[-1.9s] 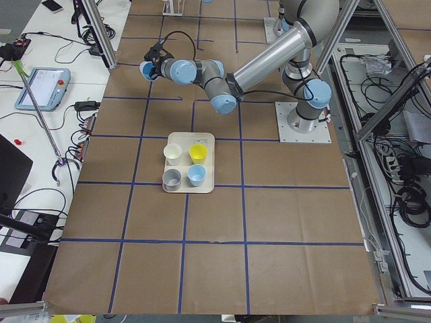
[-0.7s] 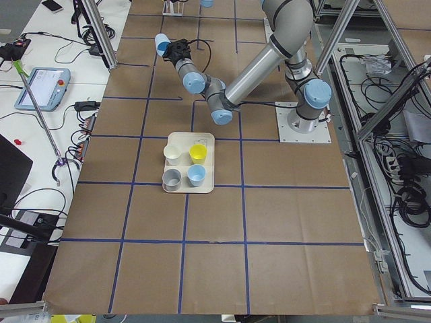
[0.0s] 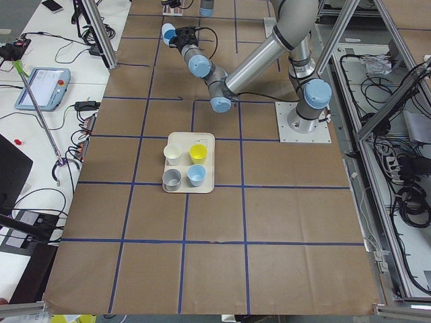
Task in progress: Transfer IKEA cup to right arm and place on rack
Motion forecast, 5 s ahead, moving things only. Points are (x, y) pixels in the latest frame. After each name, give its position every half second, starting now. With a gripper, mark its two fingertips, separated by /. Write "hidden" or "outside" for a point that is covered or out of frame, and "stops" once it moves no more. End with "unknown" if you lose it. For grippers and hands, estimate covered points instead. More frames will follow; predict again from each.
light blue cup: (168, 34) (171, 29) (174, 28) (177, 27) stops
robot's left gripper: (177, 34)/(178, 34) (178, 28)/(179, 28) (181, 27)/(182, 27) (185, 26)/(185, 26) stops
robot's right gripper: outside/(162, 3) outside/(163, 8) outside/(164, 10) outside/(165, 16) (168, 9)/(171, 26) (170, 12)/(173, 29) (171, 13)/(174, 30) (172, 15)/(175, 32) stops

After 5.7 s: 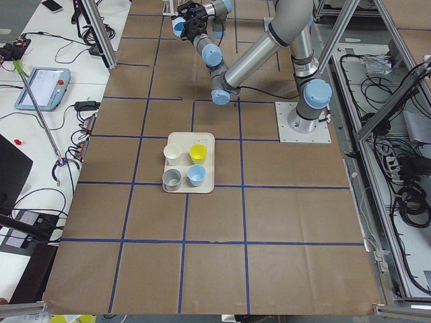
light blue cup: (178, 27) (179, 25) (178, 22) (176, 18) (175, 12) (173, 3) hidden hidden hidden hidden hidden
robot's left gripper: (187, 25)/(187, 25) (185, 25)/(188, 23) (177, 31)/(192, 21) (169, 39)/(183, 27) (160, 47)/(172, 32) (150, 57)/(159, 40) (152, 60)/(156, 43) (167, 69)/(168, 54) (182, 68)/(182, 54) (194, 66)/(194, 52) (200, 63)/(200, 49)
robot's right gripper: (171, 19)/(174, 31) (171, 19)/(174, 31) (171, 19)/(173, 31) (169, 15)/(171, 27) (165, 4)/(165, 13) outside outside outside outside outside outside

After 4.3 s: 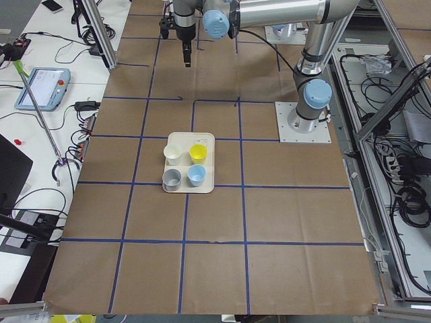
robot's left gripper: (189, 67)/(189, 53) (198, 64)/(198, 50) (202, 62)/(202, 48) stops

